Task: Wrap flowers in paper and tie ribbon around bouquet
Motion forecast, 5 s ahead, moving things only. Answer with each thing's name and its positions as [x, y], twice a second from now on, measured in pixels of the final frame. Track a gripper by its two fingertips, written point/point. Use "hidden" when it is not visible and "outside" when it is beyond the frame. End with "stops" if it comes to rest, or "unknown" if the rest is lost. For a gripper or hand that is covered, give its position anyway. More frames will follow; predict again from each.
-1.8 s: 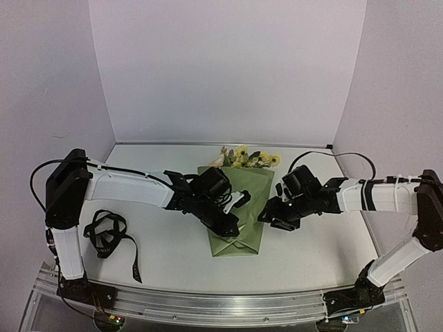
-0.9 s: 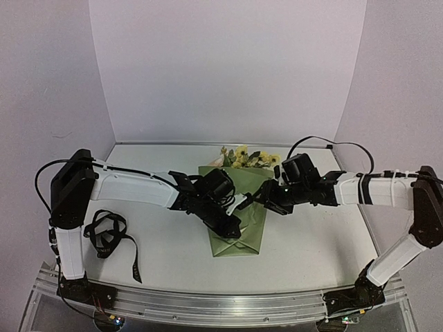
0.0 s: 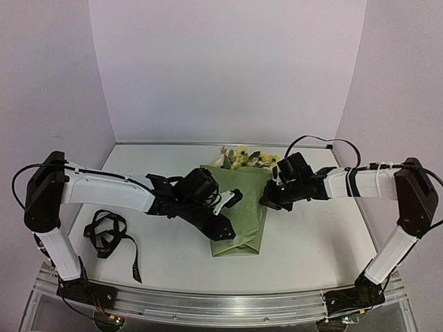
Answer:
left gripper: [231, 239]/[235, 236] [227, 247]/[231, 244] [230, 251]/[235, 248] [234, 253]/[238, 250] [232, 254]/[236, 250] [221, 245]/[228, 240] [219, 243]/[226, 238] [222, 247]/[228, 243] [218, 251]/[222, 248] [217, 254]/[221, 251] [215, 249]/[218, 246]
right gripper: [259, 201]/[265, 205] [261, 208]/[266, 211] [261, 205]/[267, 210] [247, 225]/[253, 228] [243, 234]/[249, 237] [252, 240]/[258, 243] [250, 235]/[255, 238] [238, 230]/[243, 233] [242, 240]/[246, 242] [244, 243]/[248, 246] [244, 243]/[248, 246]

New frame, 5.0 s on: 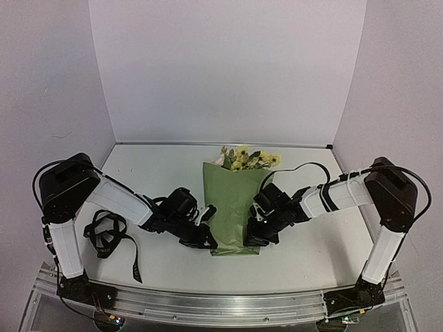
bouquet in green paper: [238, 200] [243, 198] [245, 197] [231, 200] [223, 207] [223, 207] [223, 207] [223, 207] [223, 206] stops
left gripper: [215, 249]/[218, 246] [215, 239]/[218, 236] [217, 237]/[220, 233] [218, 245]/[221, 243] [214, 250]/[217, 247] [218, 237]/[222, 234] [219, 239]/[223, 235] [217, 239]/[220, 236] [209, 236]/[213, 234] [202, 229]/[205, 226] [195, 214]/[198, 210]
right gripper: [244, 243]/[248, 246] [243, 243]/[247, 246] [243, 243]/[247, 246] [246, 245]/[250, 247] [255, 250]/[259, 252] [258, 249]/[264, 251] [255, 242]/[266, 245] [253, 240]/[262, 243] [253, 240]/[258, 243] [254, 241]/[258, 243] [252, 238]/[256, 241]

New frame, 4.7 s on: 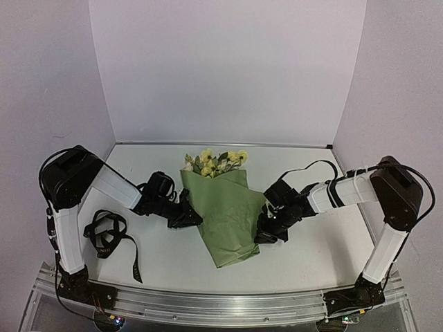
bouquet in green paper: [223, 205] [221, 201] [220, 197] [219, 192] [217, 189] [215, 186] stops
black printed ribbon: [111, 239] [111, 239] [111, 239] [111, 239] [111, 239] [111, 239] [135, 231] [159, 222] [183, 213] [198, 224] [208, 235]
left gripper: [200, 224]/[203, 221] [190, 205]/[193, 201] [181, 185]/[183, 181] [171, 165]/[174, 161] [141, 194]/[152, 185] [111, 223]/[130, 208] [143, 200]/[156, 188] [175, 176]/[182, 167] [207, 153]/[208, 147] [250, 164]/[251, 160] [271, 192]/[274, 188]
right gripper: [254, 241]/[258, 243] [250, 235]/[254, 239] [246, 229]/[250, 234] [242, 223]/[246, 229] [239, 220]/[248, 227] [236, 216]/[250, 225] [241, 214]/[251, 222] [246, 212]/[252, 218] [251, 210]/[253, 214] [273, 198]/[281, 213] [303, 202]/[310, 223]

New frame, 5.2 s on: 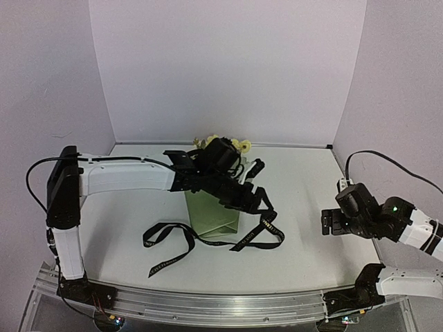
black printed ribbon: [210, 241] [210, 240] [210, 240] [210, 240] [209, 240] [208, 240] [210, 236] [216, 227] [221, 223] [222, 225] [220, 233]
left gripper: [269, 213]/[273, 209] [193, 248]/[201, 242] [191, 251]/[197, 250] [188, 251]/[193, 250] [182, 251]/[187, 249] [174, 244]/[179, 243] [154, 228]/[158, 227] [108, 203]/[112, 201] [97, 205]/[101, 202] [84, 210]/[98, 200] [84, 213]/[114, 192]
right gripper: [323, 212]/[323, 234] [298, 211]/[301, 233] [276, 200]/[281, 220] [266, 194]/[271, 212] [264, 201]/[268, 216] [263, 202]/[268, 213] [275, 202]/[280, 208] [317, 185]/[324, 189] [335, 191]/[342, 195] [343, 201]/[353, 203] [331, 213]/[345, 212]

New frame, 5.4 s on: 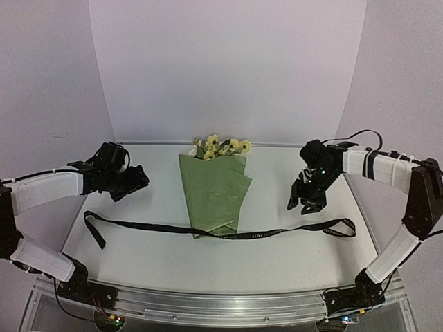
bouquet in green paper: [215, 186] [215, 186] [216, 184] [216, 182] [219, 180] [220, 185] [222, 194] [223, 202] [224, 209] [224, 216] [224, 216]
left gripper: [136, 190]/[149, 182] [168, 200]/[184, 190] [182, 204]/[194, 196] [194, 206]/[203, 201] [197, 204]/[206, 200] [199, 209]/[208, 205] [200, 218]/[209, 215] [191, 222]/[203, 216] [179, 223]/[194, 213] [162, 224]/[181, 210] [118, 225]/[140, 207]
right gripper: [288, 210]/[302, 214] [245, 206]/[258, 214] [237, 207]/[247, 212] [232, 207]/[239, 210] [234, 204]/[242, 206] [237, 209]/[245, 211] [239, 219]/[247, 221] [245, 225]/[255, 228] [252, 228]/[265, 234] [262, 232]/[278, 239] [287, 230]/[306, 240]

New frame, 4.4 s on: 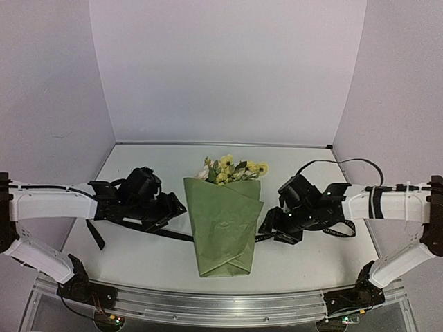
black printed ribbon: [220, 234] [220, 234] [220, 234] [220, 234] [220, 234] [221, 233] [220, 233] [219, 231] [231, 222] [248, 218] [264, 220]
left gripper: [167, 224]/[186, 211] [124, 224]/[145, 207] [86, 224]/[109, 203] [90, 221]/[106, 206] [91, 218]/[103, 208] [91, 215]/[102, 207] [91, 213]/[102, 204] [91, 212]/[102, 202] [128, 179]/[134, 171] [192, 170]/[194, 165] [280, 232]/[284, 228]
right gripper: [258, 232]/[274, 239] [284, 231]/[302, 240] [307, 231]/[328, 241] [312, 235]/[333, 247] [317, 225]/[335, 242] [328, 216]/[340, 234] [335, 213]/[343, 224] [336, 208]/[342, 210] [331, 195]/[337, 198] [324, 190]/[329, 193] [315, 189]/[321, 191]

